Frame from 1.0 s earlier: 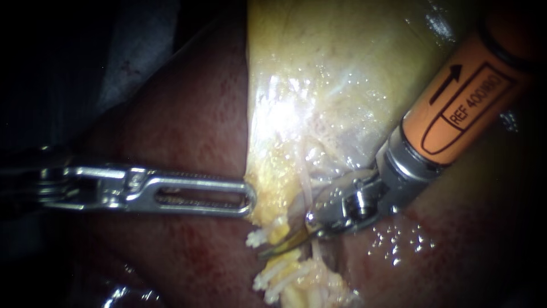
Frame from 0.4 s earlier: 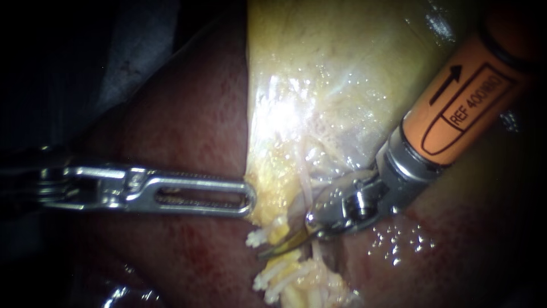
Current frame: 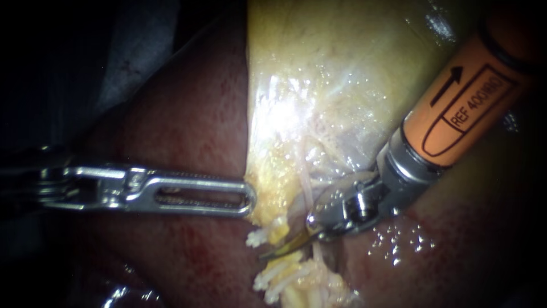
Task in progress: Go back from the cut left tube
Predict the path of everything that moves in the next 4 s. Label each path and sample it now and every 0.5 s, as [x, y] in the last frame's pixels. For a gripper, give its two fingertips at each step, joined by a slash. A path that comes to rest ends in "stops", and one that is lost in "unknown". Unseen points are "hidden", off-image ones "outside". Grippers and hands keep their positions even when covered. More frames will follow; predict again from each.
yellow-green gallbladder: [344, 92] [344, 92] [344, 92] [344, 92] [344, 92] [344, 92] [344, 92] [346, 92] [356, 94]
left forceps gripper: [256, 199]/[252, 202] [256, 199]/[252, 202] [256, 199]/[252, 202] [255, 199]/[252, 202] [255, 199]/[251, 202] [255, 199]/[251, 202] [255, 199]/[251, 202] [260, 198]/[256, 201] [284, 200]/[280, 203]
right scissors gripper: [259, 256]/[261, 258] [257, 252]/[262, 273] [260, 250]/[264, 273] [307, 223]/[317, 251] [349, 195]/[365, 231] [370, 170]/[390, 217] [395, 151]/[418, 201] stops

